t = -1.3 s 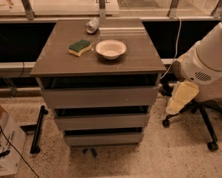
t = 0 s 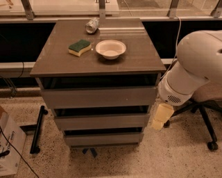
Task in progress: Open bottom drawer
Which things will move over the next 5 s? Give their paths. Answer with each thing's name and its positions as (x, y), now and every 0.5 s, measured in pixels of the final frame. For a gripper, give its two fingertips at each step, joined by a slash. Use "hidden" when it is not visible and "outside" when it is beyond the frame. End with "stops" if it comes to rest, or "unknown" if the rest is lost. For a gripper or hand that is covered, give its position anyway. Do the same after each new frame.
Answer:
robot gripper with yellow fingers: (154, 129)/(162, 85) (148, 129)/(157, 87) (141, 129)/(152, 89) (134, 130)/(146, 91) (128, 130)/(142, 95) (125, 134)/(139, 101) (121, 140)/(134, 111) (120, 144)/(133, 115) (119, 145)/(132, 117) (119, 145)/(132, 118) (121, 144)/(134, 119)

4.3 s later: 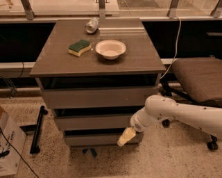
robot gripper with yellow fingers: (119, 145)/(132, 118) (120, 144)/(133, 118) (121, 144)/(133, 120) (121, 147)/(133, 122) (123, 150)/(132, 126) (124, 153)/(131, 129) (123, 154)/(129, 130) (121, 155)/(128, 132) (121, 154)/(129, 133) (120, 151)/(128, 130) (119, 149)/(128, 130)

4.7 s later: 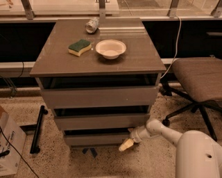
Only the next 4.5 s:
gray drawer: (104, 137) (104, 138) (104, 138) (103, 140) (103, 143) (103, 143) (103, 144) (103, 144) (103, 146) (103, 148)
robot gripper with yellow fingers: (120, 150)/(128, 129) (118, 149)/(127, 130) (117, 149)/(126, 131) (118, 147)/(124, 135) (117, 150)/(121, 139) (117, 157)/(125, 140) (116, 161)/(126, 143) (116, 161)/(126, 143) (116, 161)/(123, 147) (117, 161)/(121, 150)

